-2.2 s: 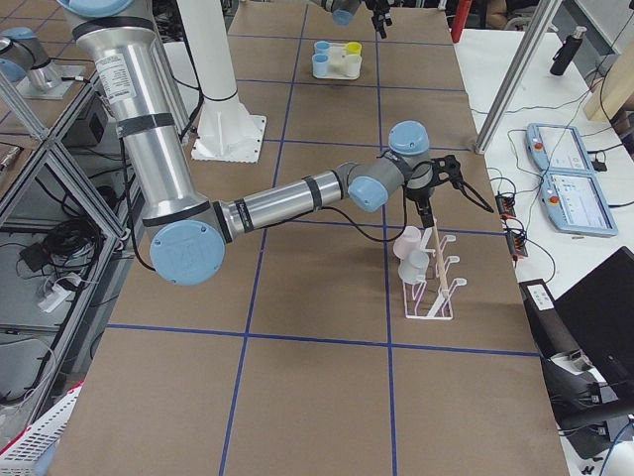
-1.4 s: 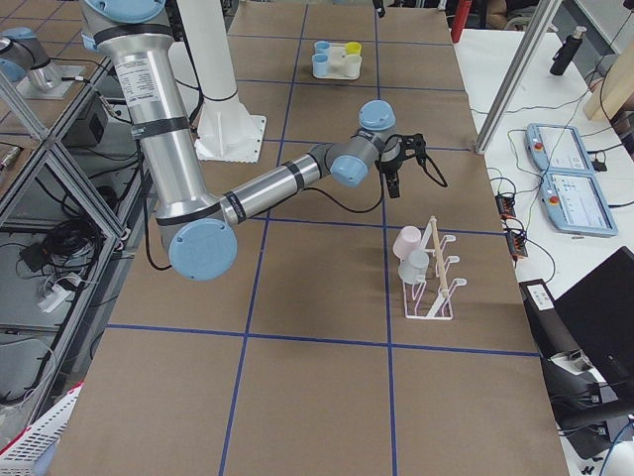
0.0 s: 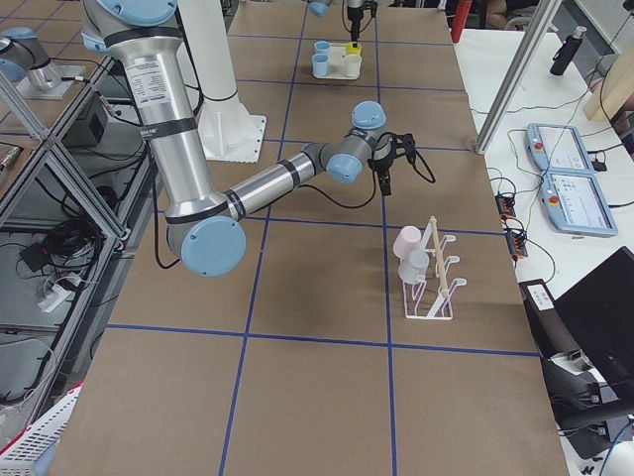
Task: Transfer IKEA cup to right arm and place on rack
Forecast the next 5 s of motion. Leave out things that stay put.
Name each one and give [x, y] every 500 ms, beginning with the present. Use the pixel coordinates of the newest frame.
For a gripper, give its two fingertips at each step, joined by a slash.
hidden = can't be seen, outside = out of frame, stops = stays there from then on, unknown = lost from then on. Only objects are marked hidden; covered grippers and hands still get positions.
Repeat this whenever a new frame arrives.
yellow cup: [354, 52] [356, 45] [358, 37] [367, 28] [368, 40] [361, 50] [351, 47] [350, 39] [352, 30] [354, 20] [351, 18]
robot's left gripper: [353, 40]/[351, 49] [350, 47]/[348, 51] [352, 38]/[352, 38] [359, 22]/[359, 22] [367, 34]/[367, 34] [352, 57]/[352, 57] [344, 56]/[345, 55] [347, 44]/[348, 44] [348, 31]/[348, 31] [344, 22]/[344, 21] [336, 26]/[337, 25]
robot's right gripper: [385, 171]/[388, 193] [384, 171]/[387, 193] [385, 171]/[388, 194] [385, 169]/[389, 191] [387, 148]/[388, 172] [380, 97]/[377, 124] [370, 50]/[364, 79] [365, 27]/[360, 57] [358, 17]/[354, 47] [349, 13]/[348, 43] [349, 11]/[350, 41]

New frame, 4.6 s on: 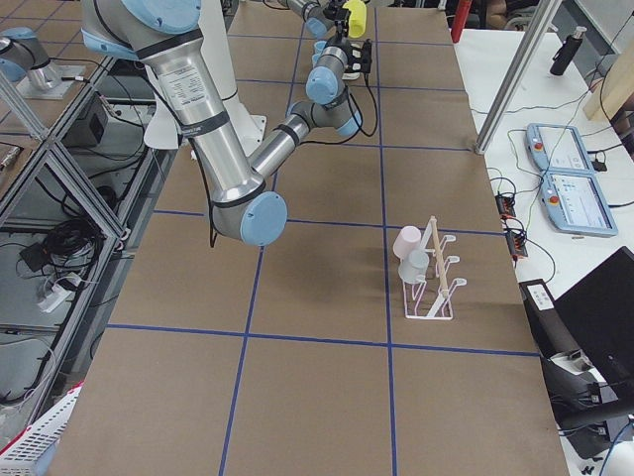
yellow cup: [355, 18] [350, 18] [346, 18] [345, 17] [344, 15] [343, 14] [343, 14] [345, 23] [354, 57] [365, 99] [383, 160]
robot's left gripper: [342, 23]/[343, 22] [334, 26]/[335, 25] [333, 23]/[334, 23] [332, 22]/[332, 21] [330, 19]/[331, 19] [330, 19]/[330, 19] [329, 20]/[330, 19] [323, 23]/[338, 14] [326, 37]/[347, 20] [334, 54]/[353, 38] [338, 62]/[356, 48]
robot's right gripper: [348, 12]/[348, 42] [349, 11]/[350, 41] [347, 12]/[347, 41] [345, 5]/[346, 34] [344, 4]/[346, 34] [344, 5]/[346, 32] [345, 6]/[346, 28] [345, 6]/[346, 28] [347, 33]/[349, 53] [365, 91]/[368, 112] [389, 140]/[393, 163]

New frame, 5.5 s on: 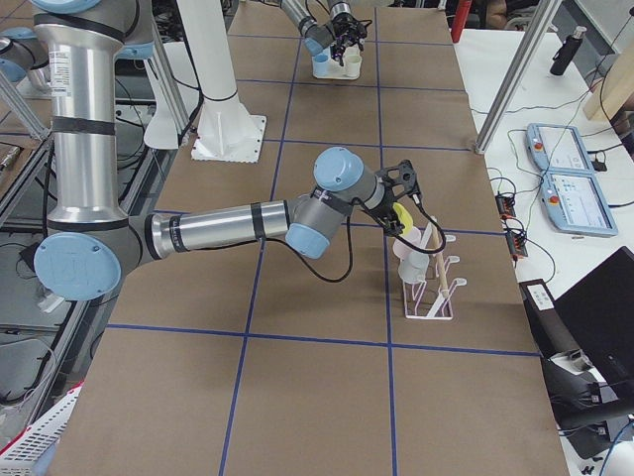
yellow cup: [400, 218] [412, 243] [424, 268] [430, 279] [428, 276] [428, 278] [425, 280] [421, 282] [419, 284] stops
robot's right gripper: [395, 203]/[402, 226] [413, 240]/[422, 261] [437, 260]/[446, 282] [435, 259]/[443, 281] [432, 259]/[440, 281] [427, 261]/[435, 283] [426, 261]/[433, 283] [420, 264]/[427, 286] [420, 267]/[426, 289] [424, 266]/[431, 288] [426, 263]/[433, 287]

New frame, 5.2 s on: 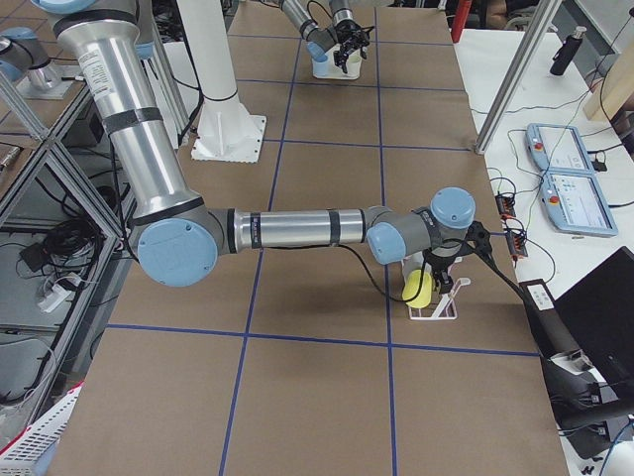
light blue cup: [322, 51] [322, 51] [322, 51] [322, 51] [322, 51] [322, 51] [322, 51] [323, 50] [326, 49] [335, 47] [357, 43]
robot's left gripper: [343, 73]/[361, 60] [353, 60]/[370, 45] [381, 21]/[394, 5] [383, 14]/[387, 8] [362, 22]/[362, 24] [332, 30]/[332, 34] [323, 35]/[324, 40] [321, 43]/[321, 49] [321, 48]/[322, 51] [328, 41]/[328, 41] [347, 33]/[347, 34]
robot's right gripper: [428, 260]/[436, 287] [425, 248]/[435, 278] [419, 230]/[426, 260] [413, 220]/[419, 248] [410, 220]/[416, 248] [408, 222]/[413, 250] [405, 225]/[410, 253] [403, 226]/[408, 253] [402, 225]/[407, 252] [402, 223]/[408, 251] [404, 216]/[408, 244]

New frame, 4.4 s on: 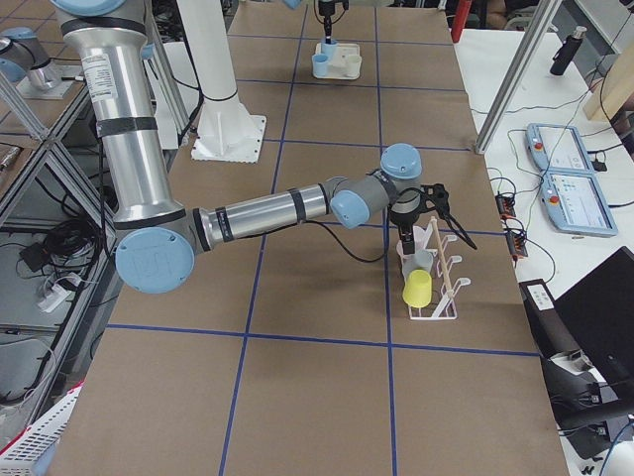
light blue cup: [329, 49] [351, 45] [371, 41] [365, 44] [358, 48] [351, 46] [344, 26] [345, 20] [347, 19] [347, 23] [348, 26]
robot's left gripper: [324, 46]/[324, 46] [340, 33]/[340, 33] [365, 38]/[365, 38] [362, 59]/[362, 59] [352, 62]/[353, 62] [341, 54]/[342, 54] [332, 35]/[333, 34] [334, 26]/[334, 25] [336, 29]/[336, 28] [337, 32]/[338, 31] [336, 35]/[337, 35]
robot's right gripper: [402, 224]/[407, 251] [403, 220]/[408, 248] [402, 193]/[404, 221] [397, 147]/[394, 177] [382, 96]/[378, 127] [363, 47]/[363, 80] [347, 27]/[348, 58] [339, 17]/[339, 47] [338, 13]/[337, 42] [340, 15]/[338, 43] [344, 18]/[342, 46]

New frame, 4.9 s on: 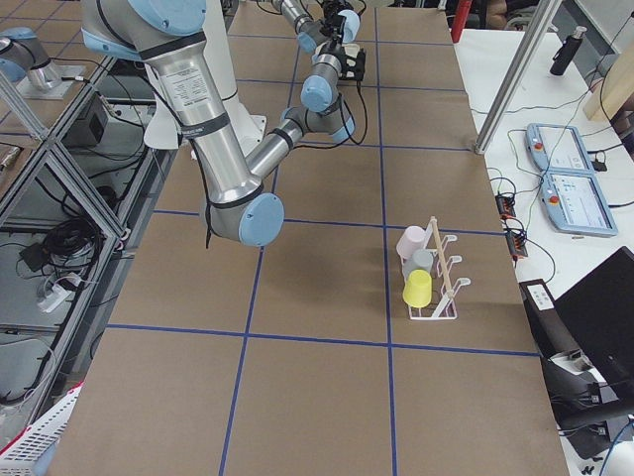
light blue cup: [348, 26] [347, 27] [347, 28] [346, 28] [345, 28] [344, 29] [344, 29] [364, 54] [403, 99] [442, 145] [454, 174]
robot's left gripper: [337, 35]/[337, 34] [336, 36]/[336, 35] [336, 38]/[336, 37] [335, 38]/[336, 37] [335, 38]/[335, 38] [333, 39]/[334, 38] [326, 45]/[340, 28] [331, 52]/[347, 32] [343, 53]/[357, 33] [346, 54]/[360, 34] [347, 57]/[362, 38]
robot's right gripper: [343, 17]/[341, 45] [346, 19]/[344, 46] [345, 18]/[343, 45] [346, 20]/[343, 47] [345, 22]/[343, 47] [346, 23]/[344, 44] [345, 22]/[343, 43] [356, 39]/[355, 60] [401, 88]/[404, 110] [439, 130]/[446, 149] [469, 168]/[480, 185]

